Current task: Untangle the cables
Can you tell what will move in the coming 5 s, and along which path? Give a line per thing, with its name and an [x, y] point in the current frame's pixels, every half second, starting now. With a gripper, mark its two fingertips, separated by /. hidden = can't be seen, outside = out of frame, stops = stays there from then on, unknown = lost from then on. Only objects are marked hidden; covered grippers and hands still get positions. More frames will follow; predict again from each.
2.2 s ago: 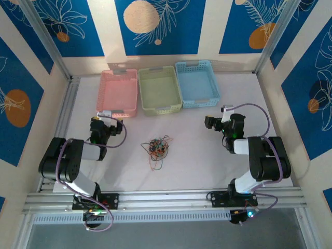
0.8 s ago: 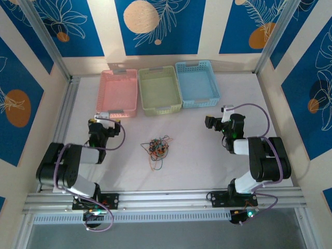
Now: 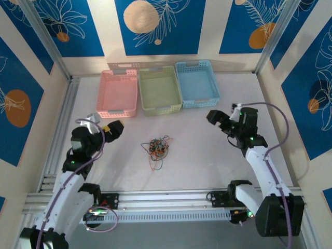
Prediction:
robot's left gripper: [110, 126]/[122, 121] [117, 145]/[127, 139] [118, 147]/[128, 140] [125, 148]/[133, 142] [138, 150]/[148, 148] [142, 148]/[151, 148] [143, 147]/[154, 150] [145, 148]/[155, 151] [145, 149]/[156, 153] [148, 150]/[153, 152] [146, 150]/[152, 152]
robot's right gripper: [208, 114]/[220, 121] [162, 141]/[175, 141] [163, 142]/[169, 143] [160, 143]/[162, 143] [159, 140]/[165, 140] [163, 139]/[171, 140] [163, 140]/[170, 141] [163, 139]/[166, 139] [164, 139]/[164, 139] stops

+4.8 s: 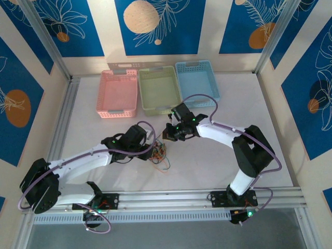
tangled cable bundle: [157, 151] [157, 151] [156, 149] [160, 145] [162, 141] [160, 143] [157, 144] [155, 145] [155, 142] stops
red cable: [158, 154] [158, 154] [157, 150] [156, 144] [155, 140] [154, 140] [152, 141] [150, 141] [147, 142] stops
green cable: [157, 151] [157, 151] [155, 148] [156, 143] [156, 140] [154, 141] [152, 142] [150, 142] stops
robot's left gripper: [148, 150]/[151, 151] [147, 151]/[149, 152] [138, 148]/[139, 148] [123, 143]/[123, 144] [111, 137]/[112, 137] [96, 130]/[97, 130] [84, 129]/[85, 130] [117, 138]/[117, 138] [119, 141]/[119, 141] stops
robot's right gripper: [164, 138]/[164, 138] [164, 138]/[164, 138] [175, 132]/[175, 132] [205, 129]/[205, 130] [215, 130]/[215, 130] [224, 133]/[224, 133] [227, 134]/[227, 134] [216, 133]/[221, 137] [179, 128]/[188, 128] [139, 128]/[147, 124] [135, 130]/[141, 128]

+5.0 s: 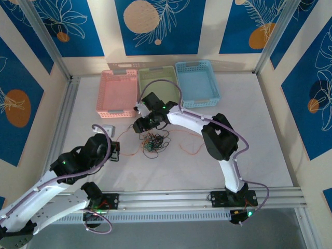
tangled cable bundle: [155, 142] [158, 140] [170, 135] [182, 135] [190, 134] [194, 132] [196, 136] [198, 149] stops
red cable: [147, 142] [145, 140] [141, 136] [135, 137] [128, 131] [119, 116] [117, 108] [153, 151] [146, 158] stops
green cable: [148, 140] [157, 134] [181, 127] [200, 129] [212, 130] [214, 131] [215, 134] [215, 143] stops
robot's left gripper: [118, 143]/[118, 143] [114, 143]/[115, 143] [91, 140]/[92, 140] [83, 140]/[84, 140] [64, 116]/[65, 116] [52, 83]/[52, 83] [61, 83]/[62, 83] [123, 137]/[123, 137] [117, 146]/[130, 148] [148, 139]/[159, 145] [179, 137]/[188, 141]
robot's right gripper: [135, 130]/[140, 128] [146, 129]/[146, 129] [214, 113]/[214, 113] [234, 119]/[234, 119] [238, 127]/[238, 127] [238, 131]/[238, 131] [238, 131]/[238, 131] [232, 126]/[232, 126] stops

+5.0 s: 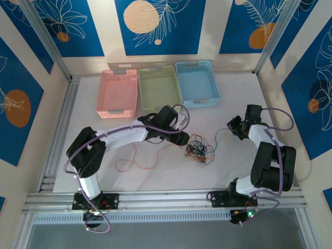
tangled cable bundle: [198, 149] [198, 149] [198, 149] [192, 147] [187, 144] stops
red cable: [146, 158] [146, 158] [146, 158] [137, 153] [128, 148] [124, 148] [127, 154] [131, 159] [132, 158] [132, 149] [123, 120]
robot's left gripper: [179, 137]/[188, 141] [186, 151]/[194, 149] [186, 150]/[190, 149] [177, 141]/[177, 140] [127, 124]/[127, 124] [116, 119]/[117, 118] [131, 154]/[133, 154] [129, 157]/[141, 157] [132, 160]/[140, 161] [139, 148]/[139, 148] [124, 97]/[125, 97]

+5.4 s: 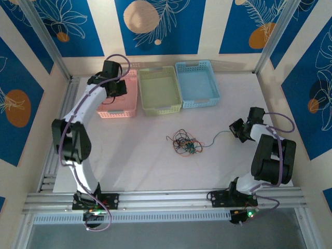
tangled cable bundle: [185, 143] [185, 143] [183, 144] [182, 146] [182, 146] [179, 147] [177, 147] [135, 128] hidden hidden hidden
red cable: [116, 96] [123, 98] stops
green cable: [211, 142] [211, 142] [206, 140] [203, 143] [203, 143] [203, 143] [203, 143] [192, 136] [203, 145] [192, 119] [180, 93]
robot's left gripper: [120, 91]/[120, 91] [118, 91]/[129, 89] [137, 118]/[149, 119] [172, 151]/[181, 159] [180, 144]/[184, 157] [180, 150]/[181, 155] [167, 137]/[167, 137] [102, 113]/[103, 113] [83, 110]/[84, 110] [115, 129]/[115, 129] [117, 131]/[117, 131]
robot's right gripper: [232, 130]/[232, 130] [231, 130]/[231, 130] [223, 127]/[223, 127] [219, 132]/[219, 132] [219, 132]/[219, 132] [224, 132]/[224, 132] [221, 133]/[221, 133] [223, 134]/[223, 134] [228, 135]/[228, 135] [224, 131]/[224, 131] [199, 72]/[199, 72]

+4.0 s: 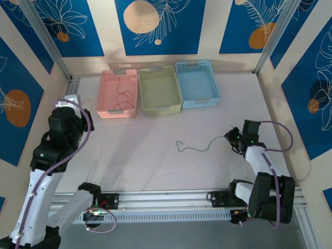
green cable: [203, 145] [192, 119] [180, 93] [170, 75] [164, 88] [157, 100] [155, 107] [157, 105] [158, 105] [161, 95] [162, 90]
green plastic basket: [160, 90] [160, 90] [160, 90] [160, 91] [158, 95] [157, 98] [157, 101] [157, 101] [157, 101] [158, 93] [159, 89]
robot's left gripper: [83, 110]/[84, 110] [115, 129]/[115, 129] [117, 131]/[117, 131] [118, 132]/[118, 132] stops
robot's right gripper: [228, 135]/[228, 135] [223, 131]/[223, 131] [199, 71]/[199, 71] [184, 47]/[184, 47] [161, 73]/[162, 73] [159, 92]/[159, 92] [155, 91]/[161, 90] [157, 82]/[165, 82] [152, 127]/[155, 126] [157, 120]/[160, 120] [153, 133]/[160, 131]

